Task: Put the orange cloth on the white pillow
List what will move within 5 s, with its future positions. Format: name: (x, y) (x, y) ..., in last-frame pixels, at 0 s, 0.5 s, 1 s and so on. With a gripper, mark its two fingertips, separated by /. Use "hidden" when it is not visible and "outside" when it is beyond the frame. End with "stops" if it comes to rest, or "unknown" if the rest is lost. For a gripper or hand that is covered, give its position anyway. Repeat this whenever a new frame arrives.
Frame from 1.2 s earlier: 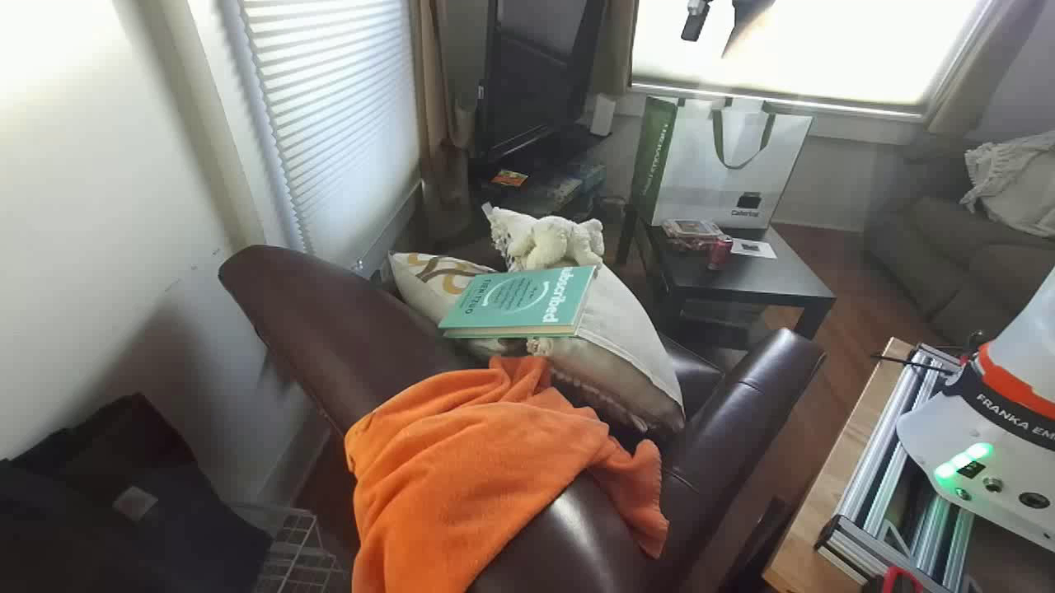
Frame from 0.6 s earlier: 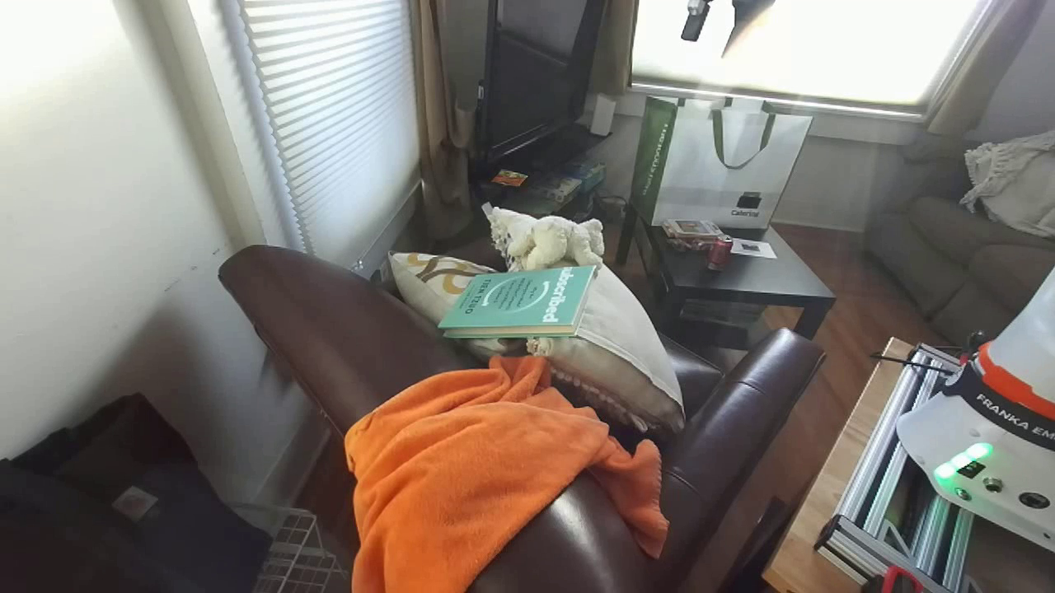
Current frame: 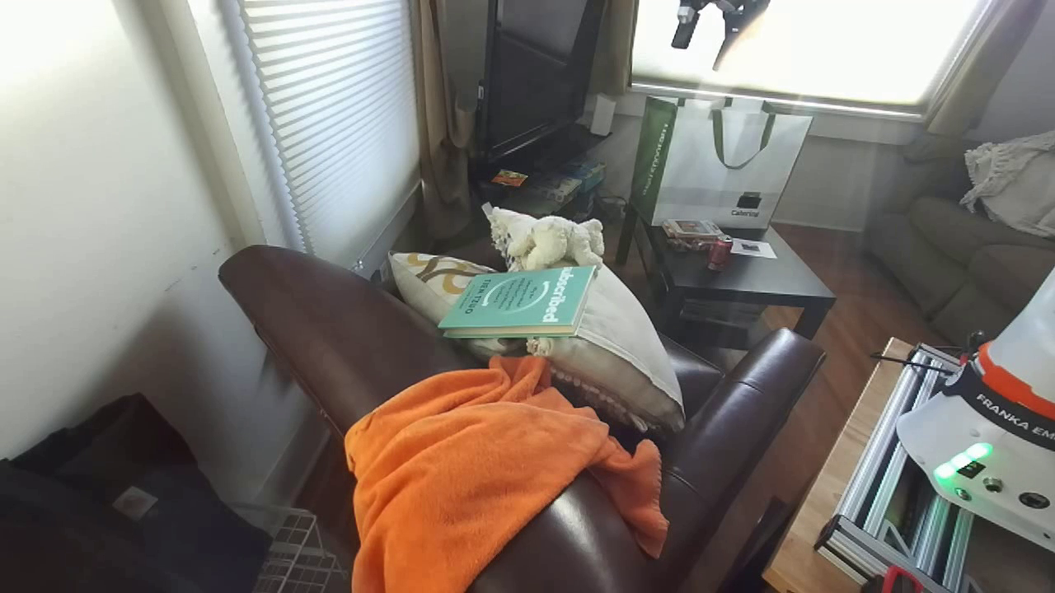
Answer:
orange cloth: (490, 471) (490, 471) (490, 471) (490, 471) (490, 471) (490, 471) (490, 471) (487, 468) (479, 459) (462, 431) (440, 372)
gripper: (719, 72)/(681, 52) (683, 131)/(643, 101) (656, 227)/(617, 202) (608, 274)/(578, 292) (579, 282)/(552, 313) (532, 320)/(522, 359) (497, 384)/(510, 442) (480, 416)/(494, 449) (479, 416)/(484, 428) (458, 350)/(460, 360) (474, 252)/(474, 262)

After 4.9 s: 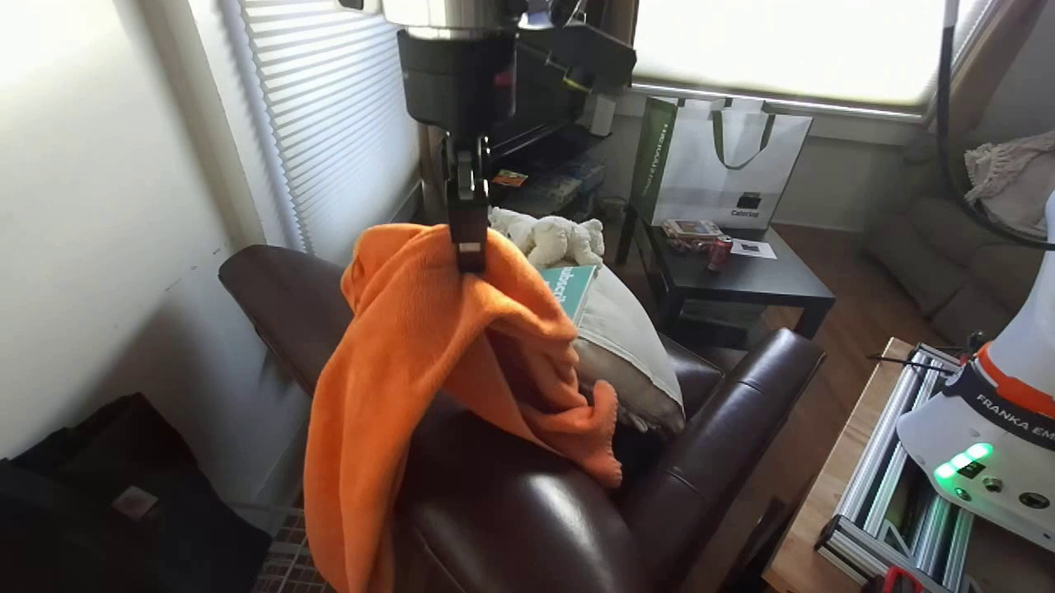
orange cloth: (440, 379) (441, 327) (442, 275) (500, 221) (509, 215) (644, 188) (753, 173) (733, 198) (713, 222) (699, 242) (692, 252)
gripper: (469, 258)/(469, 269) (475, 247)/(476, 257) (490, 60)/(486, 66) outside outside outside outside outside (813, 16)/(804, 12) (784, 81)/(776, 78) (773, 115)/(765, 113)

